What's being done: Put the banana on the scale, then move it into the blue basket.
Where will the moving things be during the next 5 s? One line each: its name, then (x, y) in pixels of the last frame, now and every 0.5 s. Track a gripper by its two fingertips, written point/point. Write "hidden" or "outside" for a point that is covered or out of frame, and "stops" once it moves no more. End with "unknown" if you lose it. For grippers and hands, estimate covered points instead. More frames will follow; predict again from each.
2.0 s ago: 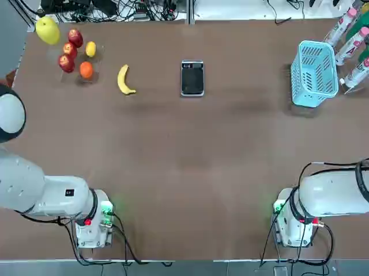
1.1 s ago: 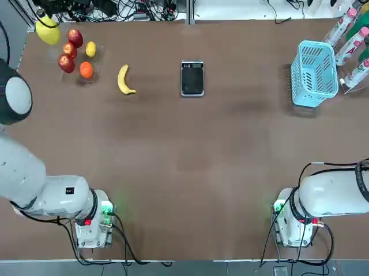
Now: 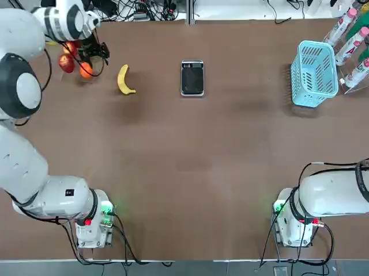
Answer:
yellow banana: (124, 81) (124, 81) (124, 81) (138, 78) (161, 74) (184, 70) (190, 76) (191, 79) stops
left gripper: (90, 66)/(108, 62) (101, 72)/(116, 68) (112, 78)/(123, 75) (130, 77)/(140, 74) (153, 72)/(163, 70) (176, 68)/(185, 65) (183, 75)/(192, 72) (167, 66)/(178, 64) (139, 46)/(152, 44) (111, 25)/(126, 24) outside
right gripper: (310, 6)/(332, 6) (310, 5)/(333, 6) (311, 4)/(334, 5) (311, 4)/(335, 5) (311, 4)/(335, 5) (311, 4)/(334, 5) (311, 4)/(334, 5) (298, 5)/(320, 4) (278, 6)/(298, 4) (257, 8)/(276, 4) (230, 26)/(248, 23)

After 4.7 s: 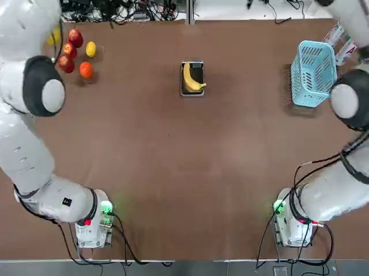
yellow banana: (191, 79) (191, 79) (191, 79) hidden hidden (191, 78) (221, 72) (270, 63) (319, 53) (321, 60) (322, 67)
right gripper: (248, 9)/(267, 4) (218, 37)/(235, 36) (187, 66)/(204, 68) (182, 76)/(196, 78) (183, 76)/(195, 77) (184, 74)/(194, 75) (213, 68)/(223, 68) (261, 58)/(271, 57) (310, 49)/(319, 45) (311, 55)/(321, 52) (313, 62)/(322, 59)

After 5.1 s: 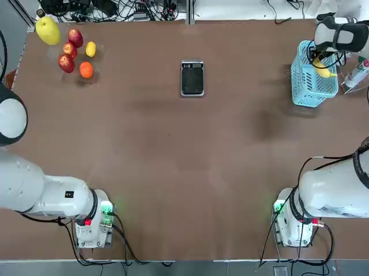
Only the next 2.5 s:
yellow banana: (322, 67) (308, 78) stops
right gripper: (313, 62)/(322, 59) (307, 59)/(326, 57) (288, 45)/(307, 43) outside outside (322, 7)/(345, 7)

